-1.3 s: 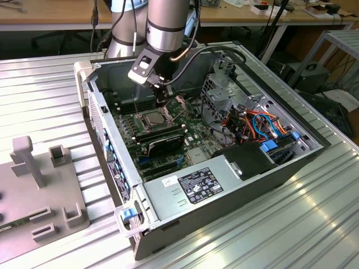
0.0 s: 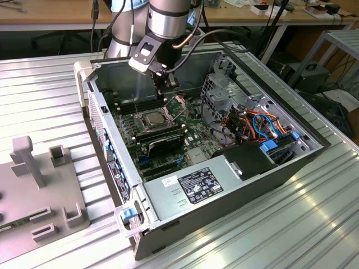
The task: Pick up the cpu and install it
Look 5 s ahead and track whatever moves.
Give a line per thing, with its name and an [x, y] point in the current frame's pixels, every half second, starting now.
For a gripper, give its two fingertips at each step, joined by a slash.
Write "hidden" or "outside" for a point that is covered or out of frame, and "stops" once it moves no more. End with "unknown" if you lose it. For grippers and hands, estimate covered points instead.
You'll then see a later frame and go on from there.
gripper: [160, 98]/[160, 97] [160, 97]/[160, 97] [163, 97]/[162, 97] [168, 96]/[167, 96] [171, 95]/[171, 95] [176, 94]/[176, 94] [181, 93]/[181, 93] [186, 92]/[186, 92] [190, 92]/[190, 91] stops

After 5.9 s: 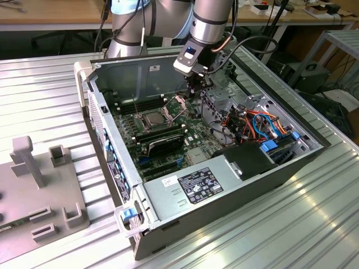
metal CPU socket load plate: [174, 108] [174, 108] [174, 108] [174, 108] [174, 108] [174, 108] [174, 108] [173, 107] [170, 106] [165, 109] [159, 115]
gripper: [191, 96]/[191, 96] [190, 98]/[190, 98] [190, 99]/[190, 99] [190, 100]/[190, 100] [190, 100]/[189, 100] [188, 101]/[188, 100] [186, 101]/[186, 101] [183, 102]/[183, 101] [178, 103]/[178, 102] [173, 104]/[173, 103] [170, 104]/[169, 104]

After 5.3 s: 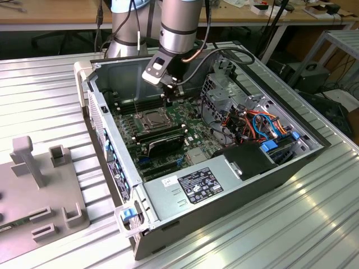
gripper: [168, 105]/[168, 104] [168, 105]/[168, 104] [168, 105]/[168, 105] [168, 105]/[168, 105] [167, 105]/[167, 105] [163, 106]/[163, 106] [163, 107]/[163, 106] [160, 108]/[159, 107] [155, 109]/[155, 109] [151, 111]/[151, 111] [149, 113]/[149, 113]

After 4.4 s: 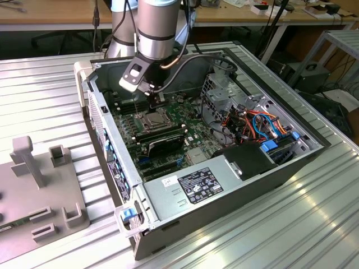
gripper: [152, 110]/[152, 110] [149, 113]/[149, 113] [148, 116]/[148, 115] [147, 117]/[146, 117] [146, 118]/[146, 118] [146, 119]/[145, 119] [145, 120]/[145, 119] [145, 120]/[145, 120] [152, 115]/[152, 115] stops

